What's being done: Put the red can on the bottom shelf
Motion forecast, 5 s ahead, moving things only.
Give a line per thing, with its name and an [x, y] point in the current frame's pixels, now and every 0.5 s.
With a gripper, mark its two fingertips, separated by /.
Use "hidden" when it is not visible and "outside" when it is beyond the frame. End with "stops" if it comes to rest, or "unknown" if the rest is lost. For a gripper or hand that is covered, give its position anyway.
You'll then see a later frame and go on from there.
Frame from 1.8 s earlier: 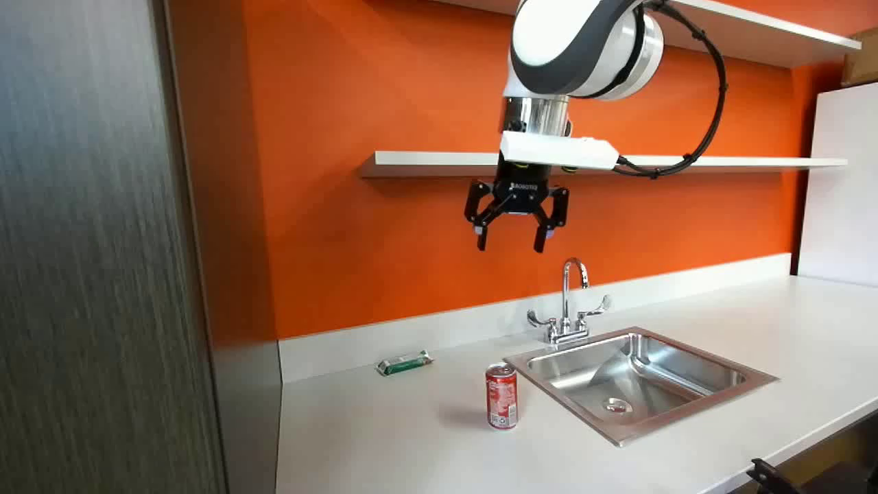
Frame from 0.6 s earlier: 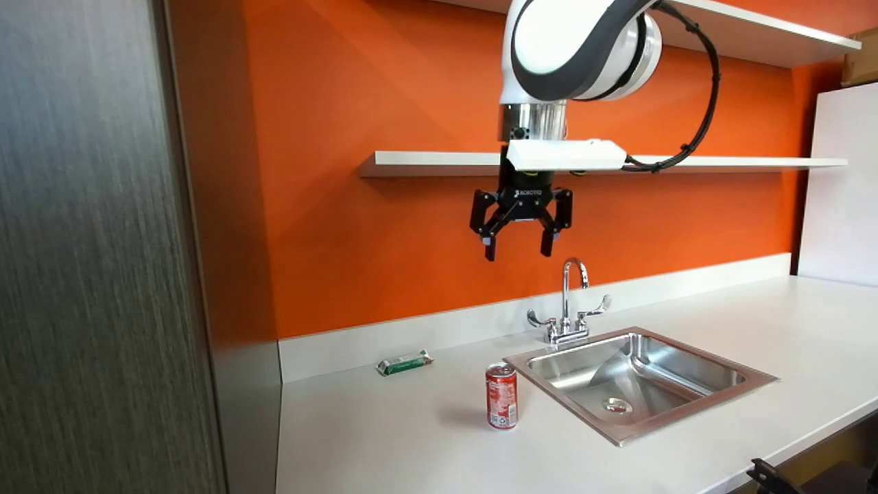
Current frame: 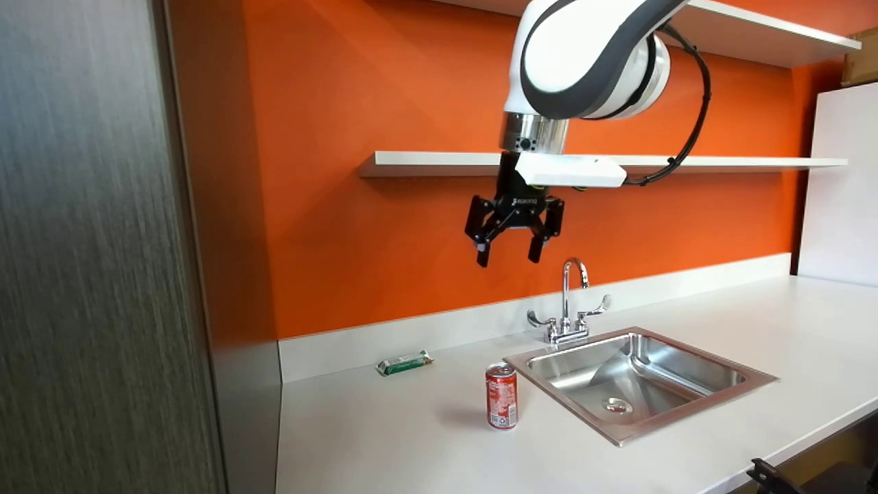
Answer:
gripper: [530, 259]/[484, 264] [547, 279]/[501, 287] [548, 305]/[502, 315] [545, 336]/[499, 348] [536, 370]/[489, 380] [540, 390]/[494, 401] [539, 403]/[492, 414] [536, 402]/[488, 412] [531, 392]/[483, 398] [526, 383]/[479, 383] [525, 388]/[478, 386]

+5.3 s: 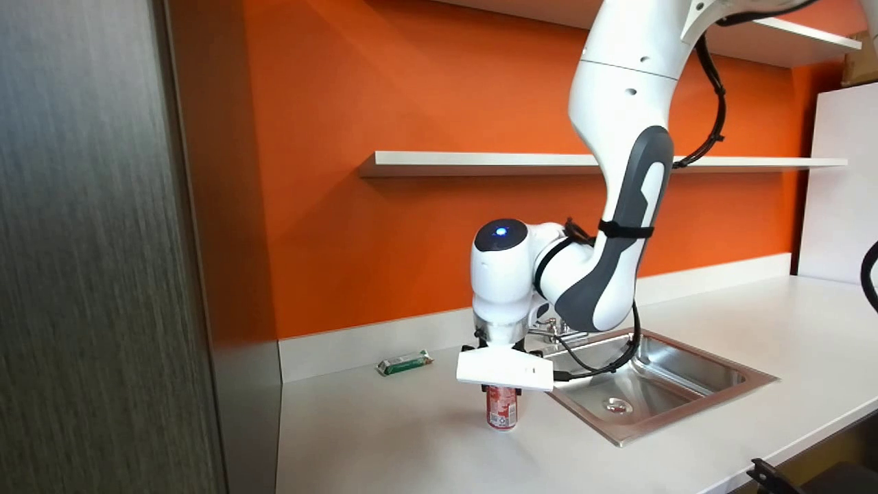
red soda can: [502, 397] [498, 393] [495, 383] [496, 363] [506, 341] [507, 287] [503, 207] [498, 143] [493, 97] [481, 85] [465, 91]
gripper: [517, 391]/[484, 390] [513, 389]/[482, 388] [507, 378]/[477, 375] [509, 358]/[478, 355] [521, 340]/[488, 338] [522, 287]/[488, 286] [519, 202]/[485, 202] [513, 136]/[480, 134] [510, 91]/[477, 88] [496, 71]/[464, 68] [474, 81]/[445, 79]

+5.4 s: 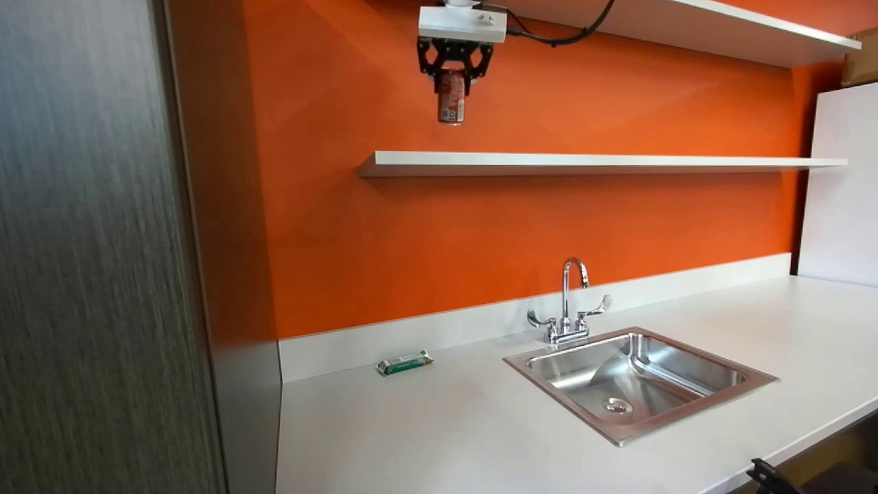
red soda can: [451, 96] [441, 107] [439, 116] [439, 124] stops
gripper: [465, 92]/[438, 91] [455, 104]/[428, 104] [452, 113]/[426, 113] [453, 121]/[427, 122] [452, 127]/[427, 128] [458, 124]/[423, 125] [459, 119]/[422, 120] [458, 117]/[420, 118] [462, 108]/[423, 109] [466, 106]/[425, 107] [472, 106]/[429, 109]

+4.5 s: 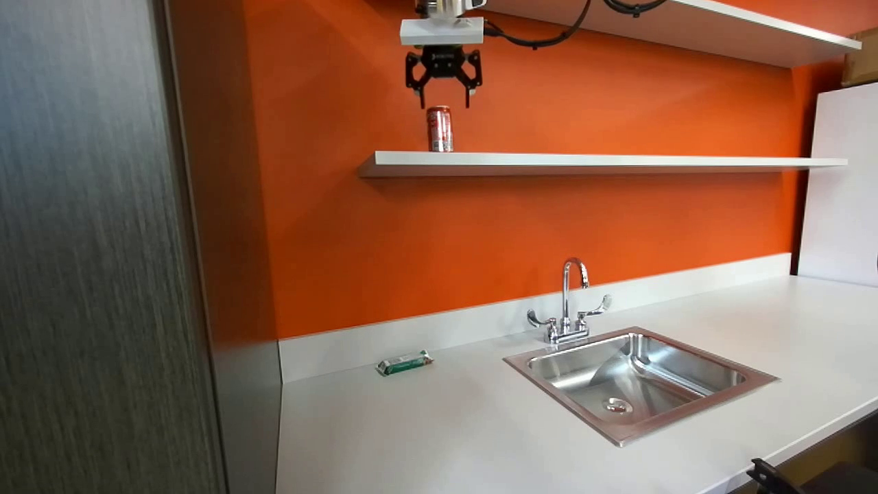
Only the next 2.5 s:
gripper: [466, 105]/[425, 107] [472, 106]/[428, 109] [492, 110]/[447, 113] [519, 133]/[471, 136] [541, 171]/[491, 175] [566, 214]/[515, 222]

